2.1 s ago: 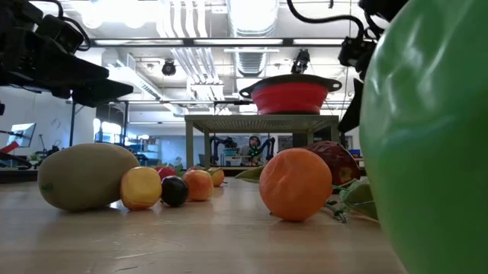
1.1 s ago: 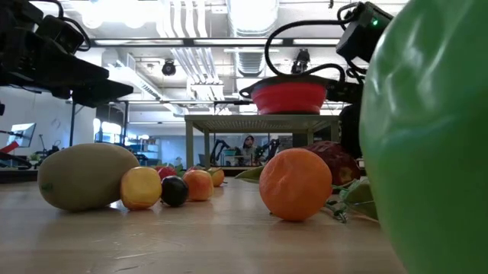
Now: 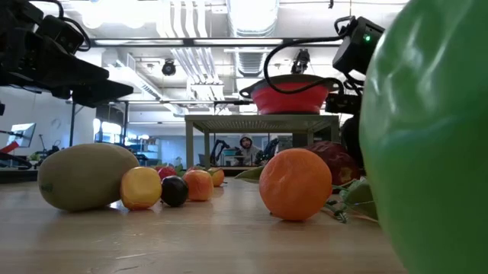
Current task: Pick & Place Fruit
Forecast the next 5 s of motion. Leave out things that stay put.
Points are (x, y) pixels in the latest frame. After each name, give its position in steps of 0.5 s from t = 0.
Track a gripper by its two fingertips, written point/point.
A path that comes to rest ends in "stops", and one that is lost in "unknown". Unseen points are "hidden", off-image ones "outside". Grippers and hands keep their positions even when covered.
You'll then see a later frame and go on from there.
robot's right gripper: (339, 177)/(341, 175) (328, 161)/(329, 161) (284, 41)/(284, 46) (280, 48)/(283, 50) (289, 93)/(293, 94) (288, 93)/(294, 95) (282, 80)/(292, 84) (273, 51)/(279, 58) (291, 58)/(290, 64) (286, 101)/(286, 105) (276, 149)/(279, 145)

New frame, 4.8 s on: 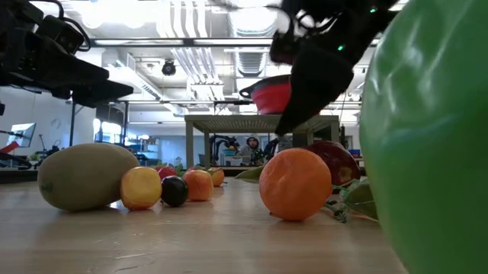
small red fruit: hidden hidden hidden hidden hidden hidden hidden (257, 65) (264, 35) (274, 43) hidden
large dark red apple: (329, 167) (331, 167) (335, 167) (341, 166) (344, 166) stops
robot's right gripper: (278, 134)/(279, 134) (278, 155)/(282, 150) (281, 171)/(286, 163) (293, 180)/(296, 171) (291, 181)/(291, 175) (292, 180)/(292, 178) (293, 178)/(292, 177) (258, 81)/(258, 84) (263, 24)/(264, 28) (271, 40)/(273, 44) (282, 61)/(286, 63)

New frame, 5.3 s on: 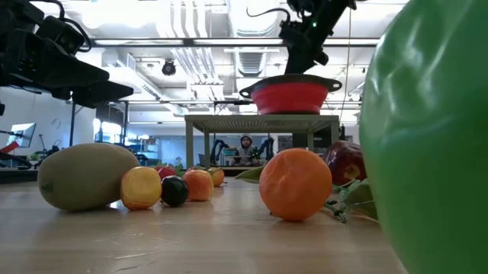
robot's right gripper: (286, 78)/(289, 80) (289, 93)/(293, 94) (291, 96)/(295, 98) (289, 96)/(297, 98) (285, 88)/(294, 91) (295, 84)/(304, 84) (311, 53)/(315, 58) (335, 52)/(335, 55) (315, 90)/(321, 91) (302, 98)/(312, 103) (286, 129)/(297, 130)

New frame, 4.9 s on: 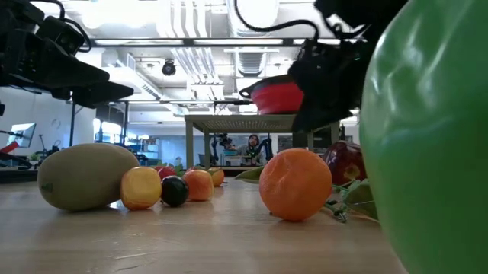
robot's right gripper: (293, 127)/(303, 128) (289, 152)/(304, 150) (289, 159)/(308, 156) (294, 166)/(317, 161) (291, 172)/(316, 167) (297, 181)/(316, 178) (299, 181)/(309, 179) (301, 181)/(307, 180) (300, 181)/(307, 180) (281, 171)/(287, 171) (252, 137)/(258, 138)

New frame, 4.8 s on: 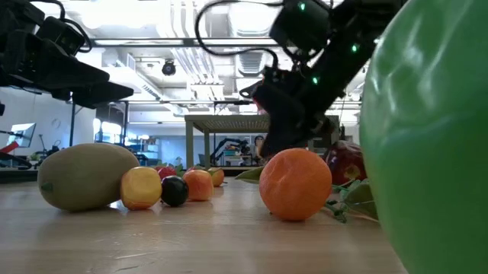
small yellow-red apple: (268, 151) (248, 119) (234, 90) (243, 74) (257, 51) (278, 50) (293, 53) hidden hidden hidden hidden
robot's right gripper: (263, 152)/(269, 153) (239, 116)/(245, 118) (231, 93)/(236, 94) (242, 77)/(247, 76) (256, 57)/(260, 56) (284, 38)/(288, 39) (294, 66)/(298, 66) (300, 81)/(305, 81) (301, 85)/(306, 84) stops

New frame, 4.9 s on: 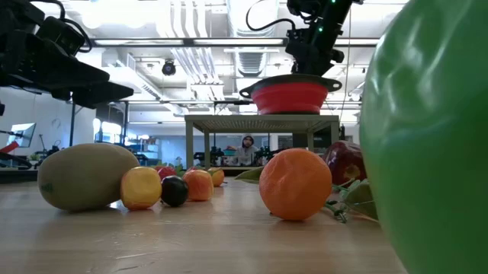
robot's right gripper: (300, 86)/(308, 86) (288, 77)/(295, 79) (284, 51)/(285, 55) (289, 31)/(287, 35) (296, 15)/(293, 19) (322, 22)/(317, 26) (330, 68)/(316, 71) (334, 123)/(315, 120) (345, 160)/(331, 154) (349, 177)/(340, 172) (344, 179)/(339, 176)

